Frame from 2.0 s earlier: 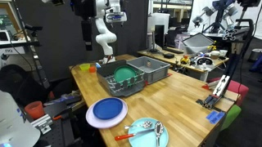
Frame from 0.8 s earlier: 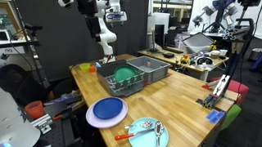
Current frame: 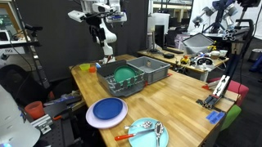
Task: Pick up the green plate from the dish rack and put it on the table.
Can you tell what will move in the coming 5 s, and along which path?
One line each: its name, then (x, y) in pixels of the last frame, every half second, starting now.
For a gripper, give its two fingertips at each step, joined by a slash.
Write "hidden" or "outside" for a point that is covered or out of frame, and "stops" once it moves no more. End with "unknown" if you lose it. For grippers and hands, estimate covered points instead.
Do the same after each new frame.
gripper: (103, 46)/(96, 42) (103, 46)/(96, 42) (109, 53)/(102, 49) (114, 60)/(106, 57) (115, 65)/(107, 61) (115, 64)/(107, 61) (115, 65)/(107, 62) (119, 70)/(112, 67) (119, 70)/(113, 67) (119, 70)/(114, 68) (119, 70)/(116, 69)

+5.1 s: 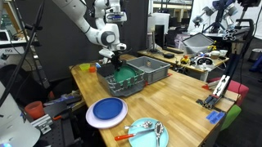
dark green plate: (125, 76) (126, 76) (128, 74) (133, 72) (137, 70) (142, 69) (147, 77) (147, 78) (151, 82) (156, 86) (159, 91)
gripper: (119, 70)/(116, 69) (119, 70)/(118, 70) (121, 68)/(121, 68) (121, 60)/(121, 60) (121, 57)/(121, 56) (134, 62)/(134, 62) (141, 69)/(140, 69) (140, 69)/(140, 69) (141, 69)/(141, 69) (149, 75)/(149, 74) (152, 83)/(152, 83)

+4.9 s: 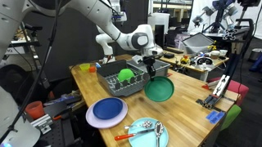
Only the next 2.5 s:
dark green plate: (159, 89) (157, 95) (158, 97) (158, 100) (158, 104) (158, 104)
gripper: (153, 81)/(153, 80) (152, 87)/(151, 87) (153, 89)/(152, 89) (153, 92)/(153, 92) (155, 90)/(153, 88) (160, 75)/(157, 72)

